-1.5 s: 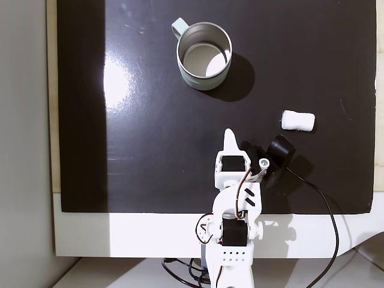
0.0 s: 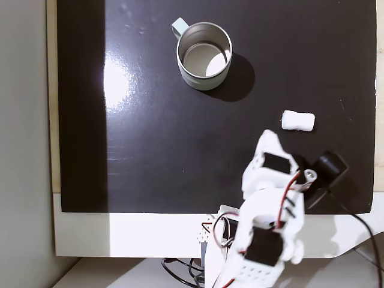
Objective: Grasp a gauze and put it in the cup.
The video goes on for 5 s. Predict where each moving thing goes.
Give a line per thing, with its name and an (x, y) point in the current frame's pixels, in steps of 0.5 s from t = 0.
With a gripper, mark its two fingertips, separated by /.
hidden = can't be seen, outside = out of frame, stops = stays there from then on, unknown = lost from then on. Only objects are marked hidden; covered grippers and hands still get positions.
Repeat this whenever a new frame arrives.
white gauze roll: (298, 121) (298, 121) (298, 121) (298, 121) (295, 119) (296, 125) (301, 109) hidden hidden hidden hidden
gripper: (268, 132)/(269, 131) (294, 131)/(305, 117) (295, 137)/(311, 117) (289, 137)/(303, 118) (288, 136)/(297, 124) (291, 139)/(294, 135) (299, 122)/(302, 118) (296, 101)/(300, 97) (250, 56)/(253, 51) (203, 57)/(205, 51) (196, 60)/(200, 47)

